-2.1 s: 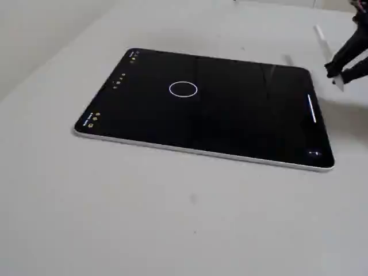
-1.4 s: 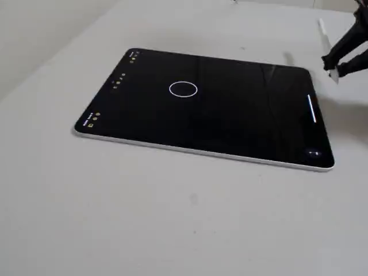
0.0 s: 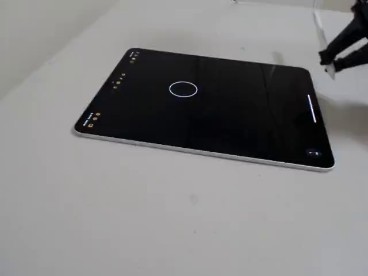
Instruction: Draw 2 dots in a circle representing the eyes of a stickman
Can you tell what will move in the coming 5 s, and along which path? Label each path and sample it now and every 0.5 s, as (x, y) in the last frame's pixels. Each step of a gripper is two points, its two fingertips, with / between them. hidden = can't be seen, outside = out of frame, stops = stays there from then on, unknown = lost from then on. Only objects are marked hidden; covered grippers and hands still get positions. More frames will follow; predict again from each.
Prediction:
white stylus pen: (324, 45) (289, 2) (230, 2) (184, 17) (179, 25) (177, 32) (175, 39) (174, 45) (175, 45) (173, 40) (173, 35)
black robot gripper: (323, 58)/(333, 68) (298, 10)/(298, 15) outside (188, 31)/(181, 38) (184, 40)/(176, 47) (182, 47)/(175, 55) (181, 55)/(175, 63) (180, 62)/(174, 70) (180, 62)/(175, 71) (179, 56)/(173, 65) (179, 50)/(172, 58)

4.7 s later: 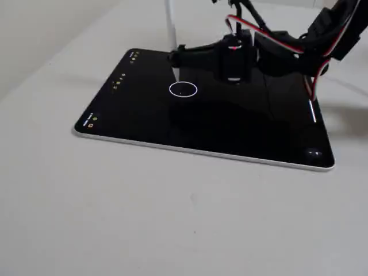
white stylus pen: (172, 35) (174, 34) (176, 34) (178, 34) (178, 37) (179, 40) (179, 40) (180, 40) (178, 5) hidden hidden
black robot gripper: (178, 51)/(171, 59) (180, 49)/(173, 58) (182, 49)/(175, 57) (185, 49)/(178, 58) (185, 52)/(178, 61) (186, 56)/(179, 64) (186, 56)/(179, 65) (186, 56)/(179, 64) (179, 13)/(174, 19) outside outside

